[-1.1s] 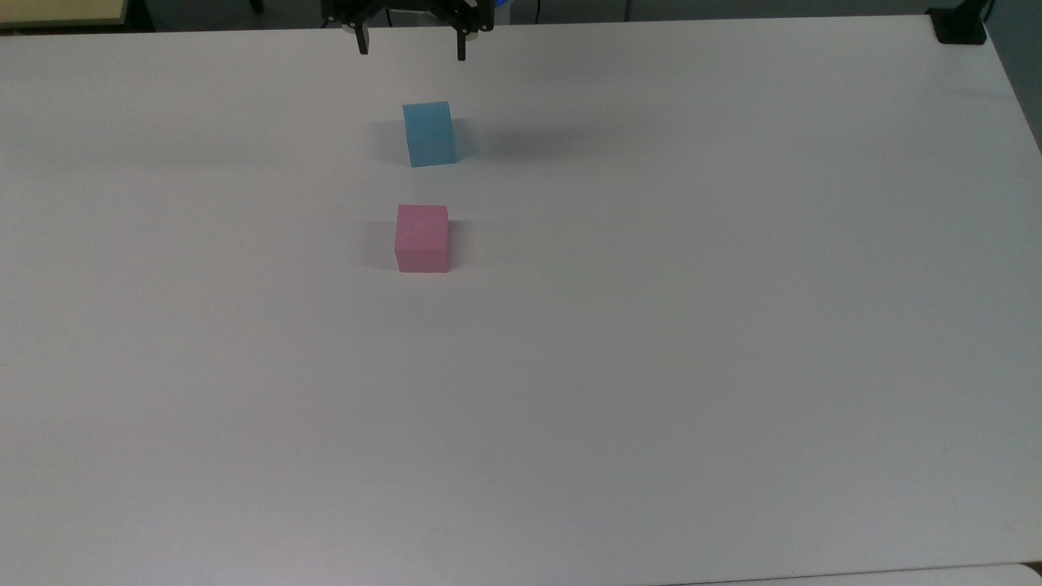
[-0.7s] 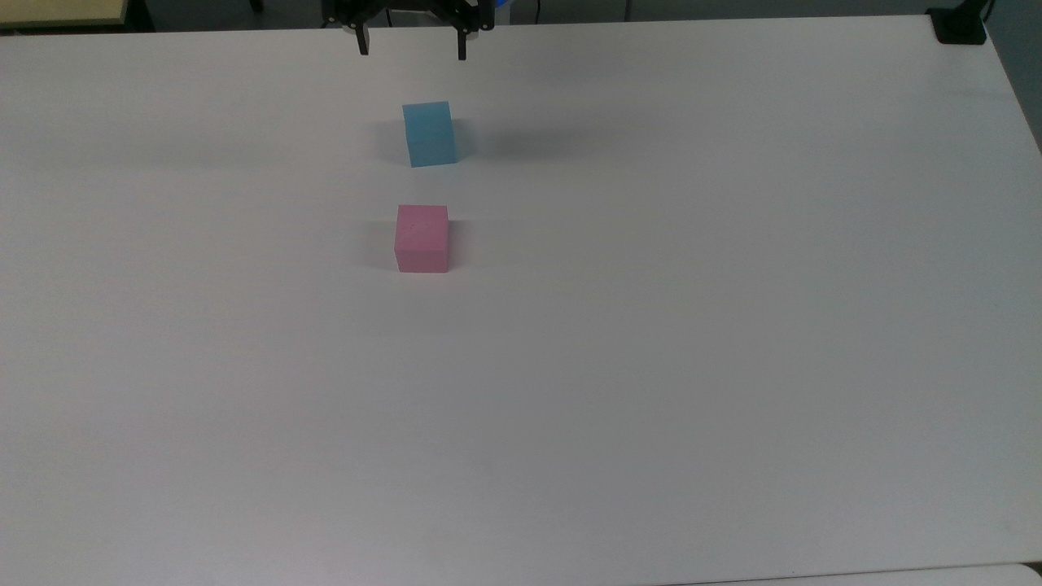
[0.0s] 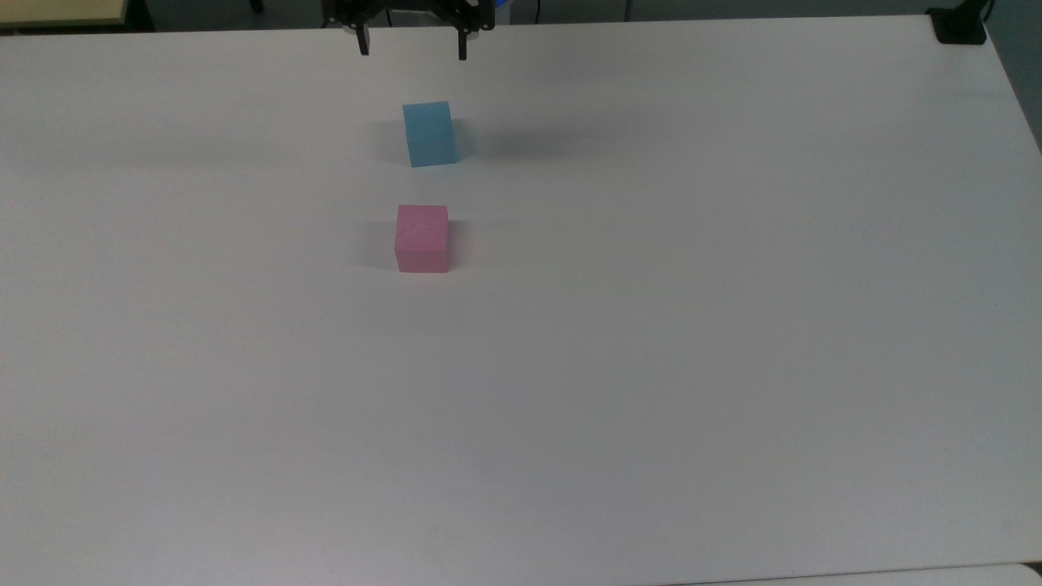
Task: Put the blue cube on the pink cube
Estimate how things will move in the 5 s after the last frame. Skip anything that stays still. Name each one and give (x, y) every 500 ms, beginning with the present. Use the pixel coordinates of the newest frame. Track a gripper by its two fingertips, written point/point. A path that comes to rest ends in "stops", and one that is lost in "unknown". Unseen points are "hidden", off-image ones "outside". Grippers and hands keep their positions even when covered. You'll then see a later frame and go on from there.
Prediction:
blue cube: (430, 133) (430, 133) (430, 133) (430, 133) (430, 133) (430, 131) (399, 108) (389, 130) (394, 172) (401, 193) (415, 203)
gripper: (374, 49)/(459, 56) (379, 54)/(463, 55) (392, 70)/(465, 65) (406, 107)/(468, 101) (409, 127)/(464, 120) (415, 127)/(455, 122) (376, 90)/(423, 88) (360, 134)/(409, 134) (372, 168)/(419, 168) (376, 182)/(427, 183) (393, 195)/(447, 197)

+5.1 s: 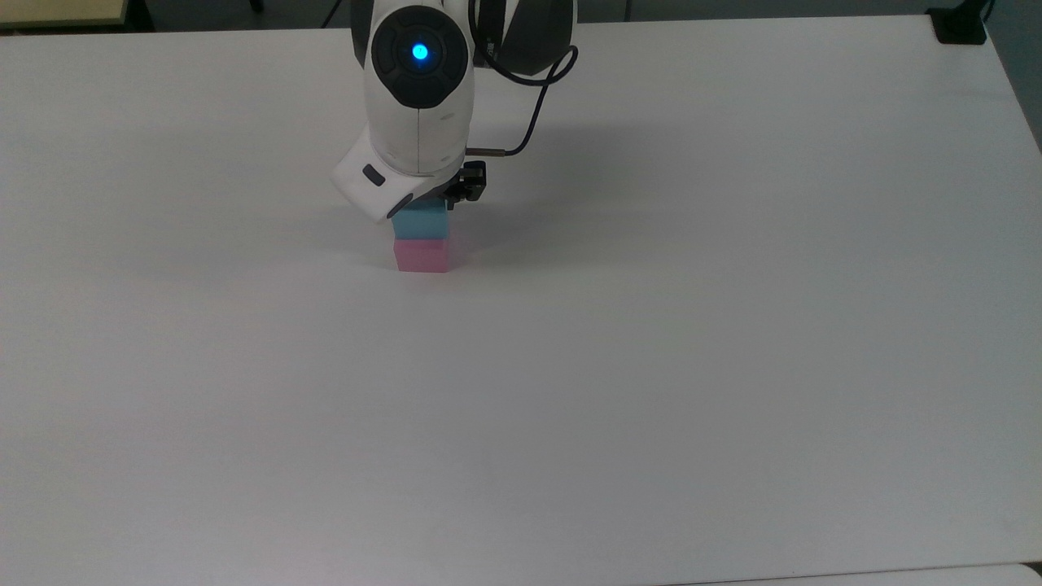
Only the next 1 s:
gripper: (393, 197)/(447, 200) (380, 194)/(453, 199) (360, 99)/(444, 105)

